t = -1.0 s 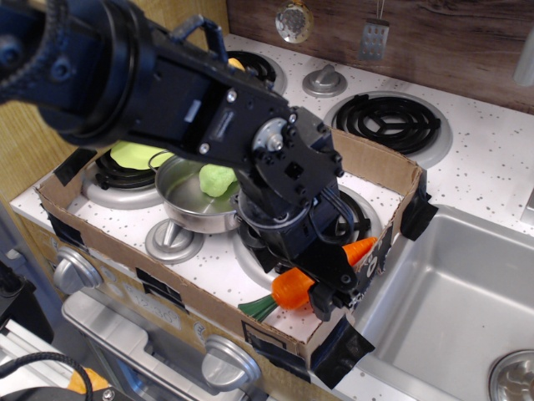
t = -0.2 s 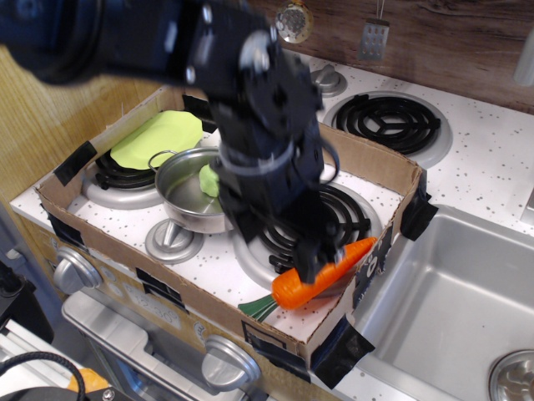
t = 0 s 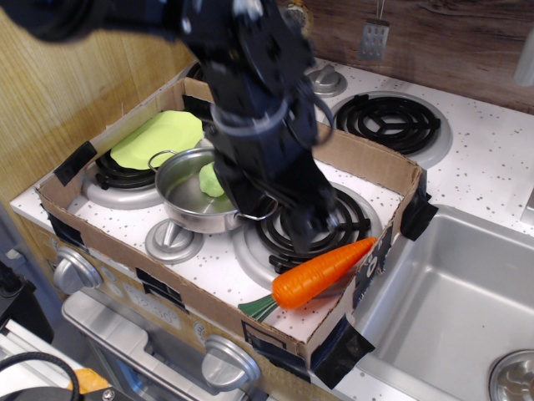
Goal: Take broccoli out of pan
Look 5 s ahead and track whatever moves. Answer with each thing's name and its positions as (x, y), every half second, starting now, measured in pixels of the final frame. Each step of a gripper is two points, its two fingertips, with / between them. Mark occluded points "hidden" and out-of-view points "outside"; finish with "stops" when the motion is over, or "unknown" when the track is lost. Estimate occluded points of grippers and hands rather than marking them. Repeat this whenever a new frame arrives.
light green toy broccoli: (218, 179) (218, 179) (218, 179) (218, 179) (218, 179) (215, 180) (213, 182) (233, 143) (291, 155) (317, 168) (331, 164)
black robot gripper: (246, 215)/(302, 252) (226, 177)/(280, 201) (206, 168)/(258, 190) (180, 175)/(228, 199) (184, 181)/(229, 203) (186, 187)/(224, 205) (189, 192)/(219, 207) (209, 155)/(244, 169) (266, 164)/(302, 180) (292, 178)/(328, 191) (310, 173)/(347, 185)

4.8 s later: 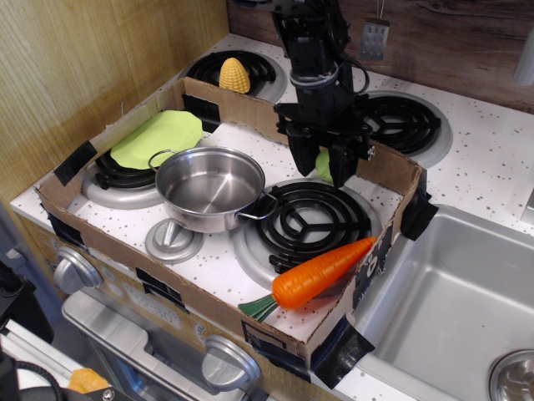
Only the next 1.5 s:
black robot gripper: (305, 175)/(339, 186) (313, 169)/(355, 184) (305, 161)/(357, 184) (285, 140)/(342, 170)

